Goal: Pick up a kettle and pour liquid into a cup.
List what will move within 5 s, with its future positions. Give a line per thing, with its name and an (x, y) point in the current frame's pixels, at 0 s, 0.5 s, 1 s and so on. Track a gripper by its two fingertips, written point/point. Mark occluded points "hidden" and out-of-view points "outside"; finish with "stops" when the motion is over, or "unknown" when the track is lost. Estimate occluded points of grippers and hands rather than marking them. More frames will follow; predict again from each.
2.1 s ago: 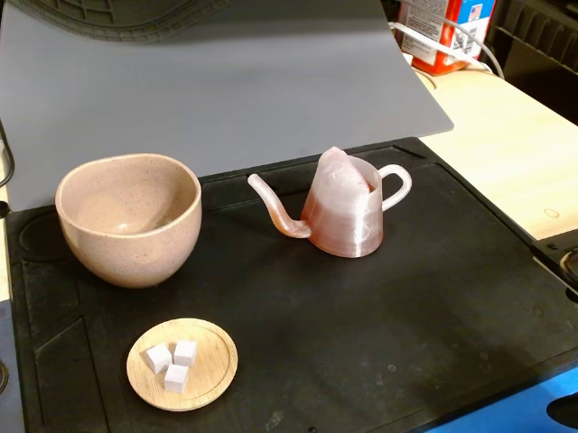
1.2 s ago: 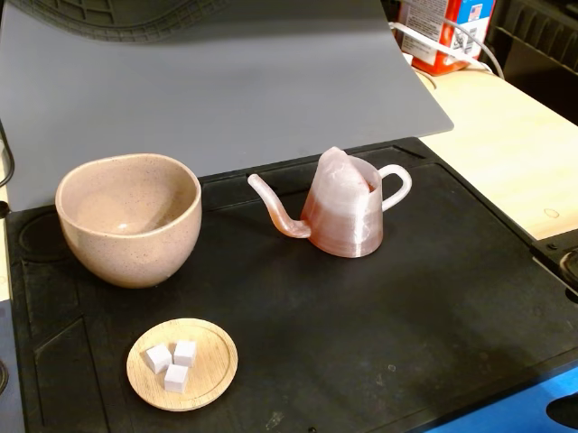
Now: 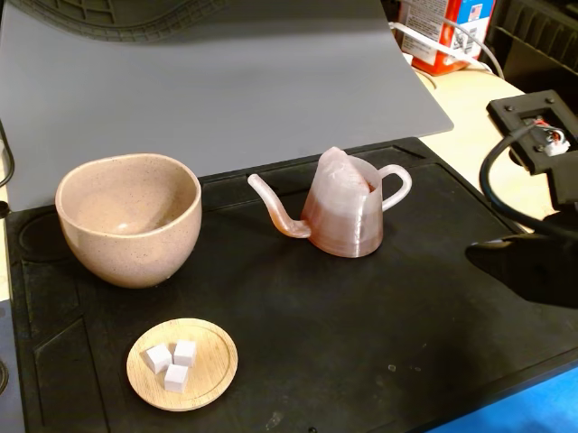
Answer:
translucent pink kettle: (339, 205) (339, 205) (339, 205) (339, 205) (339, 205) (333, 193) (317, 165) (302, 137) (291, 124) (275, 129) (254, 120)
gripper: (482, 241)/(482, 241) (418, 192)/(405, 198) (395, 176)/(374, 187) (394, 185)/(373, 196) (390, 162)/(369, 174) (395, 160)/(392, 163) (394, 150)/(392, 151) (372, 95)/(370, 97) (349, 67)/(347, 68) (341, 68)/(339, 70) (303, 45)/(301, 47)

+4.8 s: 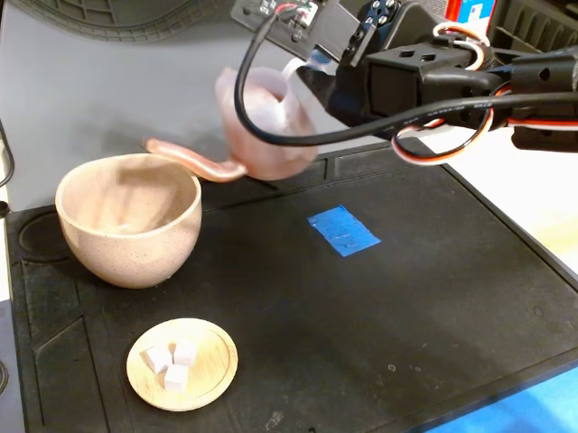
translucent pink kettle: (256, 127) (250, 110) (252, 110) (254, 110) (250, 105) (246, 100) (242, 96) (321, 109) (334, 142) (333, 180) (336, 186)
gripper: (301, 47)/(299, 49) (286, 17)/(284, 19) (287, 17)/(286, 19) (285, 17)/(284, 19) (285, 17)/(284, 19) (278, 17)/(277, 20) (288, 18)/(287, 20) (370, 53)/(368, 55) (386, 86)/(385, 87) (381, 128)/(379, 129) (390, 144)/(388, 146)

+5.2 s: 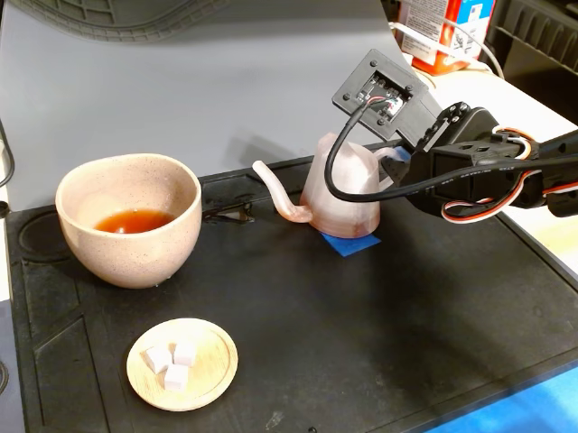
gripper: (390, 145)/(388, 146) (388, 143)/(387, 145) (383, 145)/(373, 156) (386, 166)/(375, 178) (417, 170)/(397, 191) (469, 140)/(466, 142) (508, 129)/(508, 129) (531, 264)/(531, 264) outside stops

